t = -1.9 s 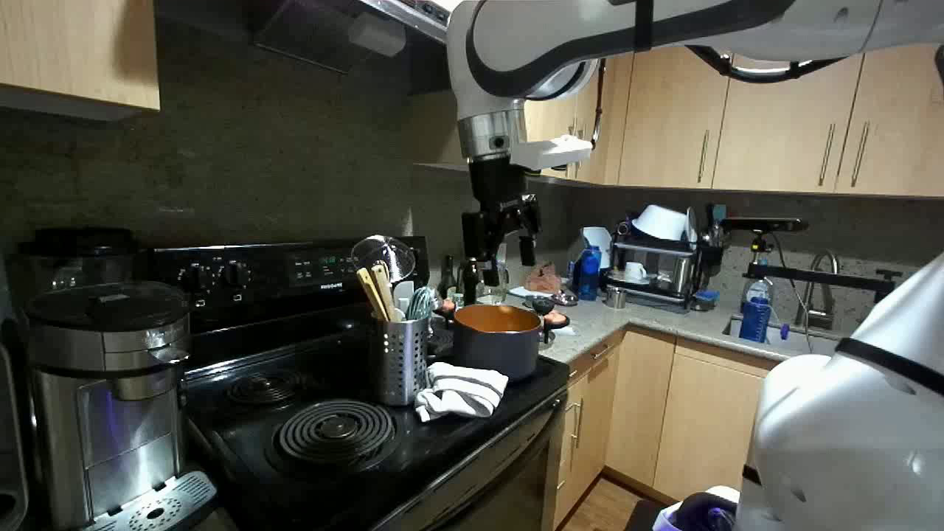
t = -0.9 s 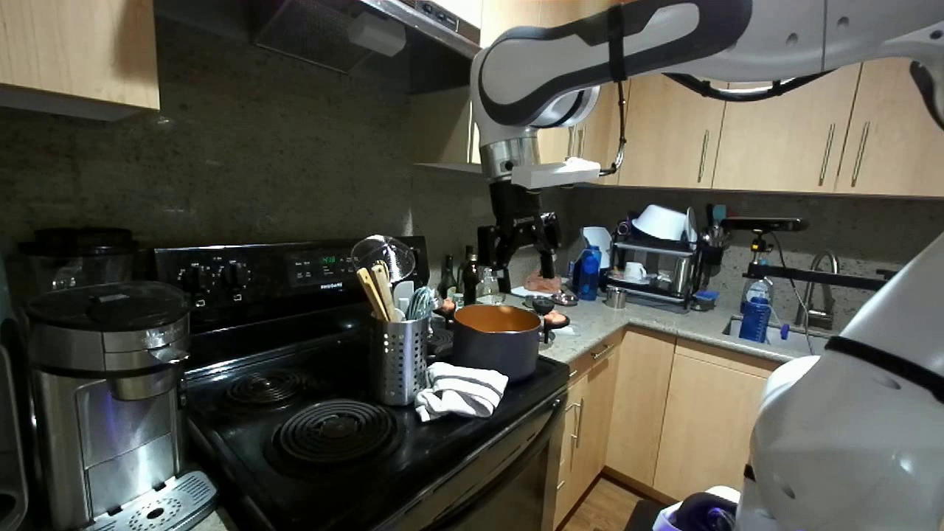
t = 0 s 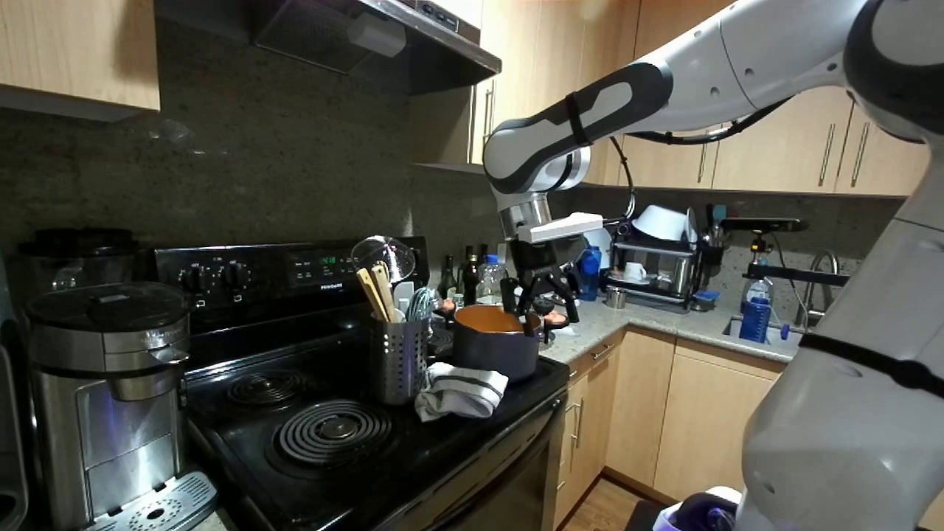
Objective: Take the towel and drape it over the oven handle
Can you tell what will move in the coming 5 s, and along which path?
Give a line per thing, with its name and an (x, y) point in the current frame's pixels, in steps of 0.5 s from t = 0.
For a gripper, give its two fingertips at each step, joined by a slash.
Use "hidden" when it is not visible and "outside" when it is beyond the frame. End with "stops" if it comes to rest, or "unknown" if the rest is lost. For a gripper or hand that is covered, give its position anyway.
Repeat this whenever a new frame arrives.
gripper: (571, 323)/(531, 336) (551, 328)/(510, 338) (526, 350)/(489, 363) (522, 348)/(486, 361) (508, 345)/(478, 362) (490, 354)/(469, 375) (482, 364)/(470, 385) (487, 374)/(478, 395) (481, 378)/(476, 390) (477, 382)/(476, 384) (480, 361)/(479, 362)

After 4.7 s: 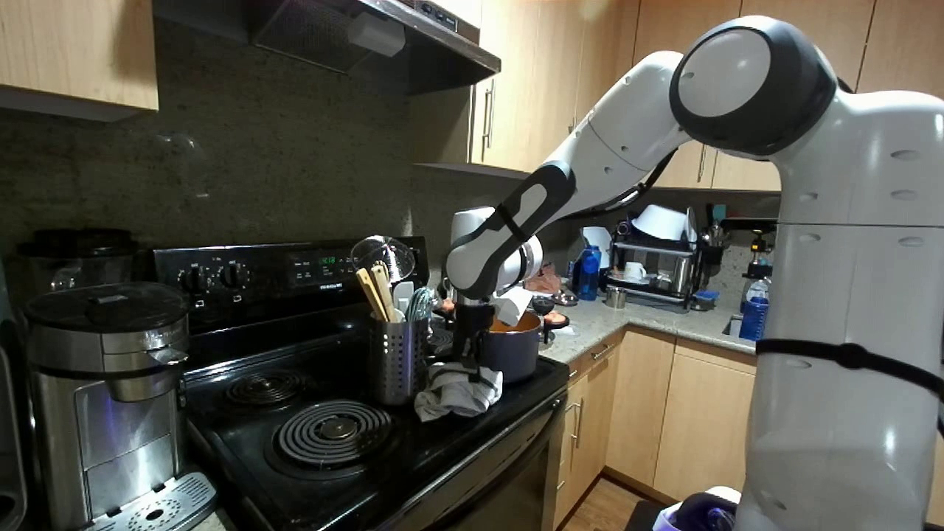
white striped towel: (460, 388) (472, 369) (484, 351) (497, 333) (515, 324) (536, 345) (545, 375) (549, 402) (538, 410) (524, 416) (521, 427)
gripper: (476, 378)/(475, 380) (484, 349)/(483, 350) (502, 316)/(500, 317) (518, 294)/(516, 296) (534, 274)/(532, 275) (555, 293)/(554, 295) (564, 326)/(562, 328) (568, 353)/(566, 354) (554, 360)/(552, 361) (537, 360)/(536, 361) (543, 380)/(541, 381)

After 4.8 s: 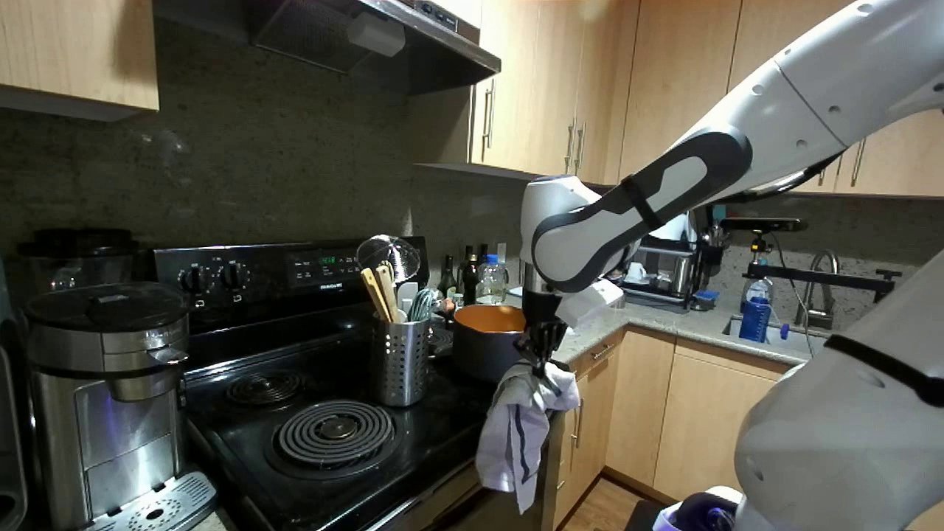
white striped towel: (521, 425) (521, 430) (522, 436) (522, 440) (523, 442) (524, 447) (524, 459) (525, 472) stops
gripper: (540, 372)/(538, 373) (544, 388)/(542, 390) (542, 392)/(539, 393) (542, 393)/(540, 395) (541, 396)/(539, 397) (541, 398)/(539, 399) (545, 391)/(531, 402) (550, 380)/(523, 400) (545, 364)/(517, 383) (532, 331)/(503, 348) (498, 321)/(467, 338)

